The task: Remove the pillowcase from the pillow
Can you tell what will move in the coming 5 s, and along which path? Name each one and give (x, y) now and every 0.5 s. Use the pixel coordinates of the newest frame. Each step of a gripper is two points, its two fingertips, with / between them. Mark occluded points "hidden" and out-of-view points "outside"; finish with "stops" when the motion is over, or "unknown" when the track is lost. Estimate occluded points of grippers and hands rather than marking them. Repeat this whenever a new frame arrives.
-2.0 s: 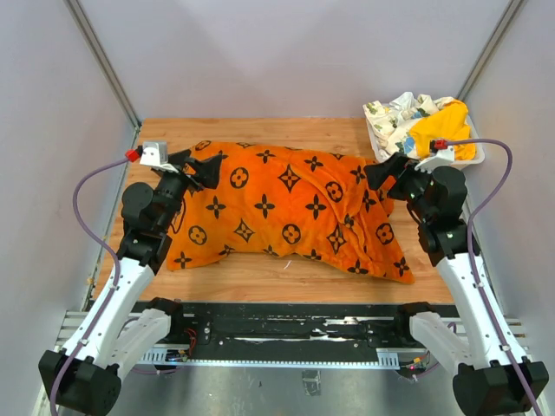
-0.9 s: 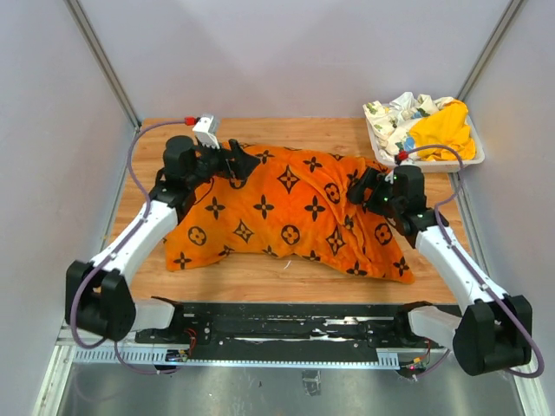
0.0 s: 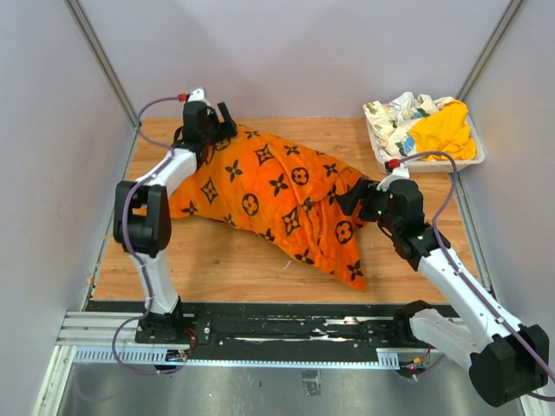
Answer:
robot's left gripper: (214, 132)/(236, 125) (218, 124)/(245, 120) (227, 126)/(257, 133) (262, 140)/(281, 161) (206, 91)/(237, 92) (212, 113)/(242, 112) (293, 166)/(319, 189) (276, 185)/(303, 205) (287, 191)/(309, 210) (276, 187)/(299, 202) (265, 180)/(291, 191)
robot's right gripper: (338, 197)/(359, 200) (339, 202)/(365, 205) (338, 209)/(359, 210) (333, 214)/(355, 215) (335, 212)/(358, 212) (337, 219)/(359, 219) (337, 223)/(346, 222) (341, 225)/(342, 225) (335, 211)/(353, 209) (336, 211)/(337, 211) (339, 228)/(357, 228)

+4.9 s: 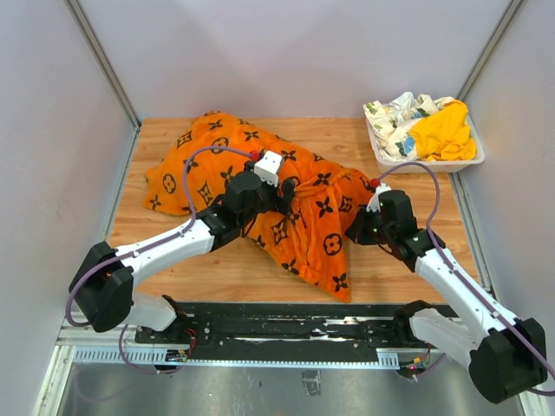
robot's left gripper: (268, 179)/(294, 191) (264, 181)/(291, 191) (267, 181)/(294, 190) (264, 182)/(292, 189) (266, 184)/(294, 191) (263, 187)/(291, 193) (260, 187)/(289, 194) (314, 189)/(333, 215) (309, 211)/(334, 227) (303, 200)/(331, 210) (316, 207)/(317, 207)
robot's right gripper: (345, 232)/(347, 232) (333, 206)/(348, 206) (335, 215)/(336, 215) (363, 244)/(373, 246) (336, 199)/(361, 198) (344, 212)/(346, 212) (373, 221)/(374, 222) (370, 223)/(371, 223) (371, 226)/(372, 226) stops

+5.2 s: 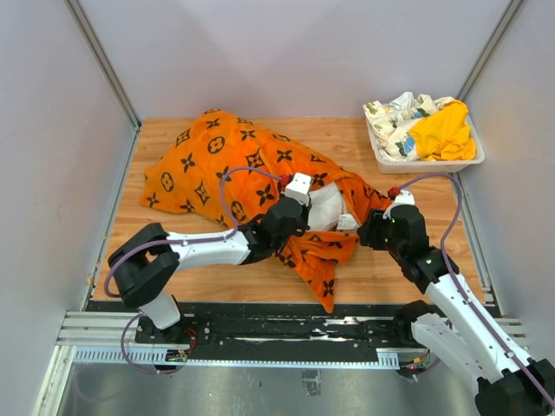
orange patterned pillowcase: (261, 194) (248, 197) (246, 197) (243, 197) (239, 197) (237, 196) (236, 195) (236, 194) (235, 194) (233, 192) (232, 188)
white pillow: (257, 185) (241, 186) (241, 186) (240, 185) (239, 184) (238, 182) (238, 180) (238, 179) (238, 179) (238, 177) (238, 172)
robot's left gripper: (308, 203)/(309, 203) (281, 211)/(282, 211) (279, 210)/(280, 211) (267, 203)/(268, 203) (254, 199)/(255, 200) (252, 197)/(253, 197) (256, 187)/(258, 188) (260, 187)/(261, 187) (259, 188)/(260, 189) (256, 178)/(257, 178) (258, 172)/(260, 172)
robot's right gripper: (360, 229)/(374, 230) (327, 200)/(351, 196) (312, 209)/(324, 206) (338, 208)/(338, 209) (324, 222)/(325, 222) (321, 225)/(343, 225) (334, 214)/(358, 203) (299, 237)/(316, 210) (304, 225)/(319, 209) (290, 245)/(296, 236) (305, 247)/(306, 245)

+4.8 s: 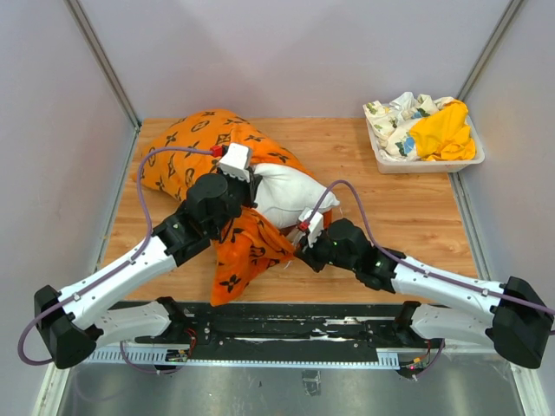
orange patterned pillowcase: (232, 189) (232, 186) (229, 184) (234, 179) (232, 174) (232, 171) (230, 173) stops
white pillow: (238, 174) (238, 169) (240, 167) (244, 163) (244, 159) (243, 157) (240, 160) (237, 163) (240, 164) (245, 165) (245, 164)
robot's left gripper: (258, 172)/(259, 173) (257, 166)/(258, 166) (268, 169)/(269, 169) (266, 160)/(267, 160) (260, 146)/(261, 146) (248, 142)/(249, 142) (239, 135)/(240, 135) (224, 128)/(225, 128) (237, 132)/(238, 132) (250, 136)/(251, 136) (250, 136)/(251, 136)
robot's right gripper: (294, 254)/(294, 254) (301, 252)/(322, 231) (260, 233)/(278, 209) (264, 251)/(265, 250) (272, 261)/(273, 260) (265, 255)/(265, 255) (266, 260)/(275, 253) (290, 222)/(315, 200) (263, 209)/(288, 191) (274, 186)/(293, 190) (282, 169)/(295, 177)

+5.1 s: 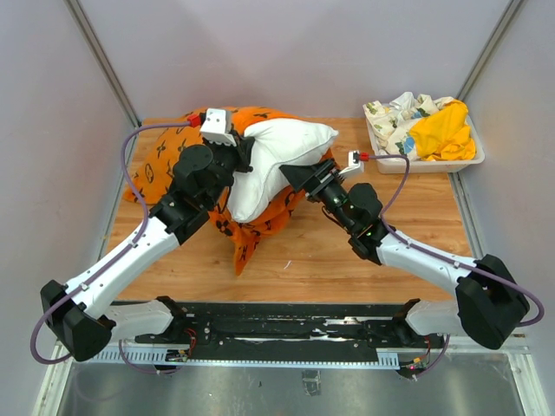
orange patterned pillowcase: (228, 176) (231, 172) (232, 171) (235, 171) (265, 174) (265, 176) (264, 177) (265, 177) (266, 177) (265, 178) (262, 181)
white pillow: (245, 164) (248, 161) (255, 165) (258, 166) (294, 171) (294, 173) (296, 173) (306, 170) (315, 168) (321, 167) (323, 166)
robot's left gripper: (251, 136)/(252, 136) (263, 139)/(264, 139) (280, 163)/(281, 163) (284, 168)/(287, 169) (254, 162)/(283, 178) (255, 147)/(281, 153) (256, 145)/(256, 145) (203, 147)/(218, 143) (185, 166)/(210, 156) (225, 175)/(238, 173) (189, 172)/(189, 172)
robot's right gripper: (282, 165)/(295, 173) (277, 156)/(291, 161) (283, 154)/(299, 163) (292, 162)/(294, 163) (339, 163)/(340, 164) (336, 170)/(339, 171) (338, 171)/(340, 172) (358, 166)/(359, 167) (374, 155)/(376, 157) (370, 154)/(371, 156) (374, 153)/(375, 155)

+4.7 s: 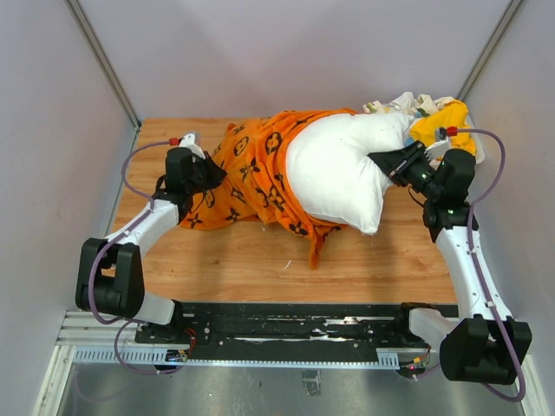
orange patterned pillowcase: (264, 178) (260, 184) (251, 188) (240, 188) (242, 194) (247, 196) (239, 199) (226, 204) (234, 210) (244, 217) (251, 213)
white pillow: (321, 168) (324, 164) (313, 156) (295, 155) (303, 163) (308, 163) (298, 166) (291, 174) (306, 175) (318, 172) (326, 168)
robot's left gripper: (223, 172)/(225, 172) (170, 177)/(170, 177) (154, 155)/(183, 143) (199, 165)/(224, 158) (185, 164)/(185, 163) (164, 178)/(185, 162) (191, 133)/(215, 129) (227, 151)/(227, 151) (187, 167)/(187, 167) (156, 153)/(183, 140) (190, 187)/(211, 176)
robot's right gripper: (370, 156)/(371, 157) (381, 148)/(382, 150) (365, 116)/(367, 118) (335, 130)/(337, 130) (356, 138)/(358, 139) (378, 138)/(380, 139) (333, 143)/(335, 143) (332, 152)/(335, 152) (368, 144)/(371, 144) (358, 142)/(361, 143) (379, 139)/(382, 140)

